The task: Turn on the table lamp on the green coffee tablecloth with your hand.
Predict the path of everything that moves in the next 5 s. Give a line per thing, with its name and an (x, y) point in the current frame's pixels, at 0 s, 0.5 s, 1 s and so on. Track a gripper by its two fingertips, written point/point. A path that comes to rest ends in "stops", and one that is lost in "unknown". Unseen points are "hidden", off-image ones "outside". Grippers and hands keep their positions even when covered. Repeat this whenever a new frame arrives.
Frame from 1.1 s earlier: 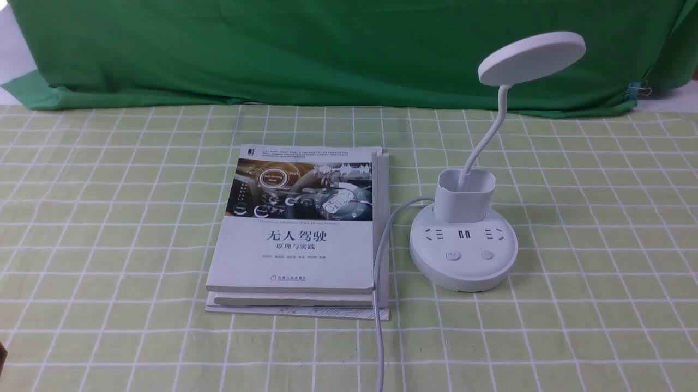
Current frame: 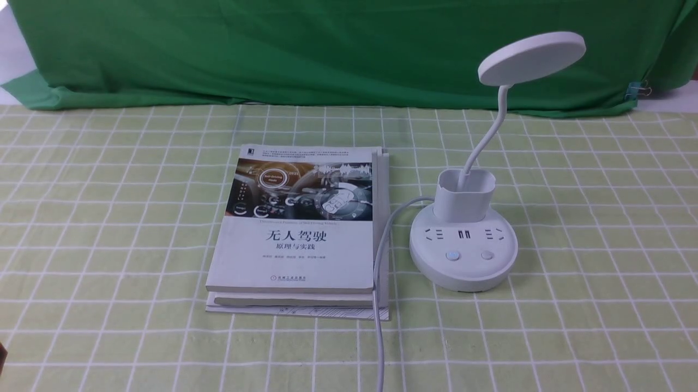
robot's right gripper: outside outside outside (604, 273)/(606, 272) (492, 245)/(494, 244) (489, 240)/(491, 239) (487, 246)/(490, 245) (518, 267)/(520, 266) (588, 313)/(592, 312) (618, 244)/(621, 243) outside

